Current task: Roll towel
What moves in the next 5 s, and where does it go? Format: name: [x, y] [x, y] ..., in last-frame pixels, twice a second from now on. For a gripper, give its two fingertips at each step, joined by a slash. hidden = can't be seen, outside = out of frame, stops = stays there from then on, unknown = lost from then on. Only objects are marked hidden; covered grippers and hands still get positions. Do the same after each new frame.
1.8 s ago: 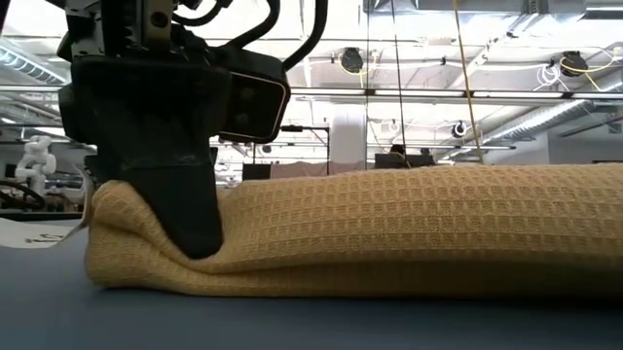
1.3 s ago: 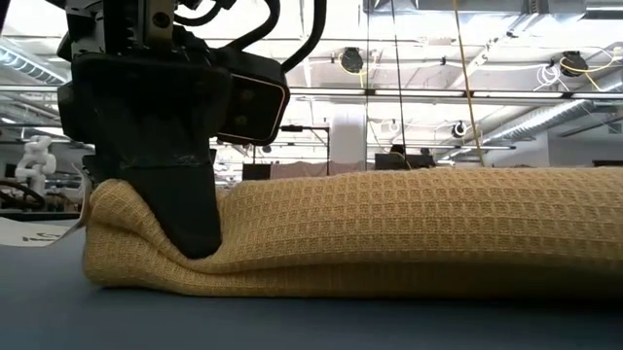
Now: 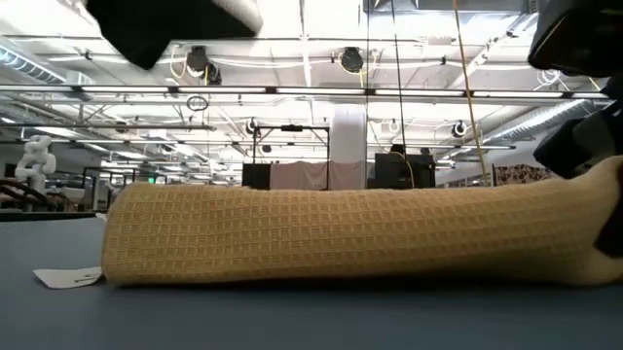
yellow waffle towel: [360, 233] [364, 233] [373, 225] [395, 215] [395, 221] [393, 224] [391, 228] [397, 220] [397, 220] [399, 229] [397, 231]
robot's left gripper: [253, 50]/outside [268, 185]/[245, 231] [286, 262]/[286, 265] [296, 220]/[298, 217] [290, 237]/[292, 234] [298, 239]/[301, 234] [299, 241]/[304, 233] [283, 164]/[296, 139] [262, 123]/[249, 131] [273, 208]/[268, 240] [269, 258]/[260, 275]
robot's right gripper: [596, 245]/[595, 246] [581, 253]/[579, 253] [587, 251]/[583, 252] outside/[618, 100] outside/[613, 167] [583, 240]/[521, 197] [545, 279]/[512, 251] [546, 293]/[540, 289] stops

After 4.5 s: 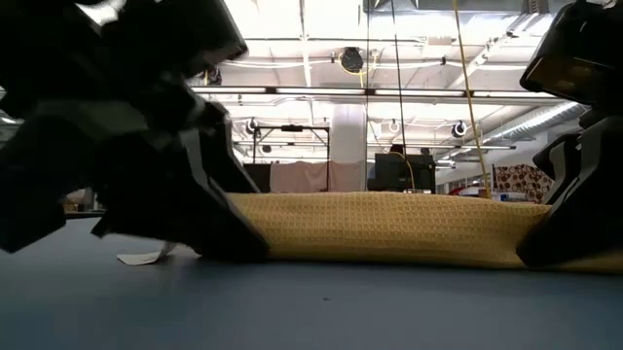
robot's left gripper: [273, 216]/[266, 249] [267, 260]/[260, 273] [247, 272]/[245, 270] [245, 271]/[245, 266] [244, 270]/[244, 264] [257, 262]/[255, 250] [268, 66]/[253, 24] [265, 189]/[248, 215] [267, 230]/[253, 253] [263, 142]/[233, 145] [257, 210]/[239, 247]
robot's right gripper: [542, 296]/[537, 293] [545, 292]/[539, 289] outside/[593, 168] outside/[557, 189] [557, 272]/[510, 242] [538, 293]/[518, 282] [530, 298]/[524, 295] [532, 302]/[526, 300] stops

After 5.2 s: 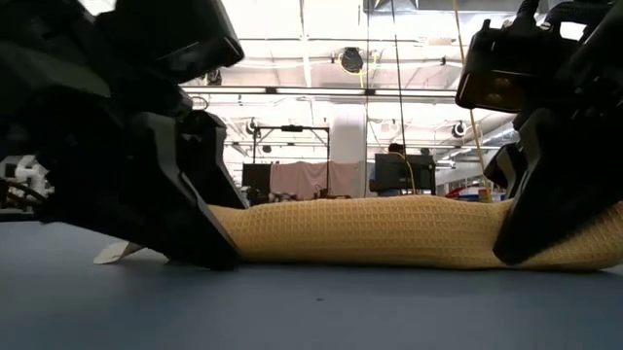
yellow waffle towel: [389, 232] [405, 232] [414, 228] [415, 225] [407, 225] [393, 226] [380, 228] [378, 229] [378, 229] [379, 227] [382, 225]
robot's left gripper: [254, 241]/[233, 274] [263, 270]/[261, 273] [273, 244]/[272, 239] [283, 235]/[284, 227] [280, 230]/[281, 220] [265, 244]/[263, 230] [291, 121]/[278, 82] [257, 180]/[222, 200] [265, 249]/[257, 264] [259, 235]/[258, 230] [266, 229]/[267, 223]
robot's right gripper: [532, 302]/[526, 300] [580, 249]/[542, 248] outside/[597, 140] [595, 223]/[531, 187] [546, 251]/[507, 225] [540, 285]/[533, 283] [525, 277]/[521, 279] [509, 270]/[506, 273] [520, 275]/[514, 278] [583, 158]/[538, 168] [577, 211]/[519, 187]

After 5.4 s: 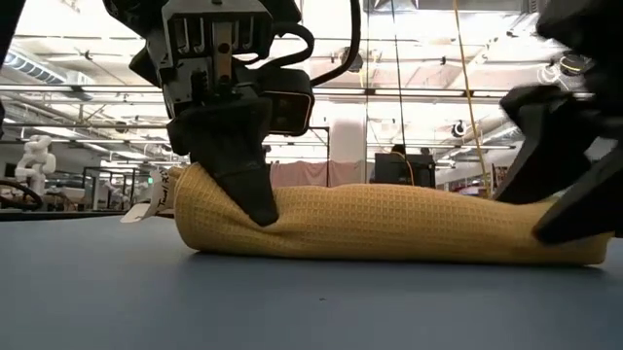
yellow waffle towel: [384, 224] [377, 225] [369, 224] [364, 224] [369, 226] [381, 227] [386, 226] [383, 224] [382, 224] [379, 224] [375, 225]
robot's left gripper: [266, 230]/[267, 223] [272, 233]/[273, 226] [277, 173]/[278, 127] [248, 122]/[217, 117] [243, 208]/[217, 240] [243, 242]/[232, 253] [241, 251]/[239, 249] [239, 244]/[239, 239] stops
robot's right gripper: [534, 231]/[495, 209] [519, 269]/[496, 258] [521, 288]/[514, 286] [519, 285]/[515, 287] [515, 282]/[511, 283] [520, 282]/[515, 284] [539, 170]/[504, 177] [531, 223]/[488, 205] [499, 188]/[462, 170] [509, 211]/[471, 191] [498, 227]/[469, 214]

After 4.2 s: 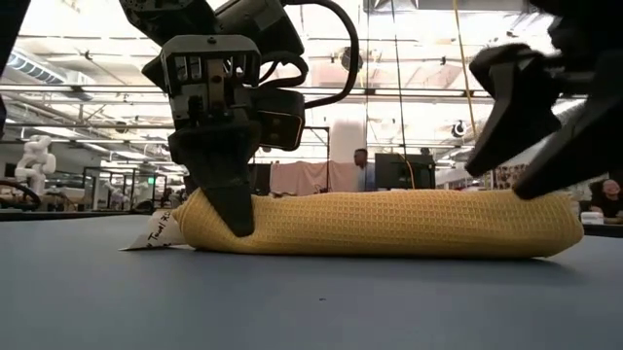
yellow waffle towel: [382, 224] [378, 225] [374, 226] [370, 227] [364, 226] [358, 225] [352, 224] [349, 224] [345, 224] [340, 225] [338, 226]
robot's left gripper: [239, 244]/[239, 238] [239, 244]/[239, 238] [240, 244]/[240, 238] [242, 247]/[239, 235] [257, 151]/[241, 115] [267, 154]/[250, 172] [260, 214]/[243, 247] [251, 253]/[248, 258] [237, 239]/[233, 239] [234, 244]/[231, 243] [236, 244]/[233, 243]
robot's right gripper: [513, 191]/[470, 172] [511, 215]/[473, 196] [492, 236]/[467, 226] [483, 246]/[471, 246] [465, 239]/[461, 241] [453, 231]/[450, 234] [453, 231]/[451, 234] [453, 210]/[444, 221] [494, 163]/[459, 167] [475, 229]/[443, 212] [455, 221]/[426, 204]

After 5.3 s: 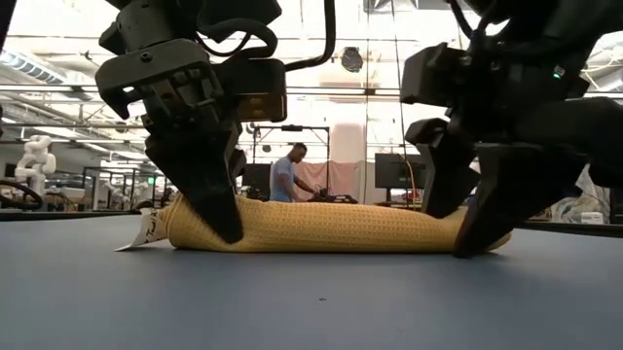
yellow waffle towel: [337, 227] [333, 227] [340, 223] [347, 220] [347, 222] [350, 223] [349, 223] [336, 222] [333, 221] stops
robot's left gripper: [236, 244]/[233, 243] [238, 243]/[234, 242] [256, 203]/[247, 197] [278, 145]/[260, 154] [265, 208]/[255, 227] [266, 232]/[264, 233] [257, 223]/[257, 222] [253, 229]/[253, 228] [259, 230]/[259, 229] [263, 141]/[255, 138] [265, 183]/[250, 211]
robot's right gripper: [456, 260]/[424, 238] [445, 264]/[437, 261] [473, 240]/[469, 244] [449, 232]/[446, 237] [447, 229]/[445, 234] [456, 221]/[446, 229] [481, 172]/[447, 166] [442, 234]/[420, 213] [434, 242]/[430, 242] [423, 235]/[421, 236] [432, 230]/[430, 233]

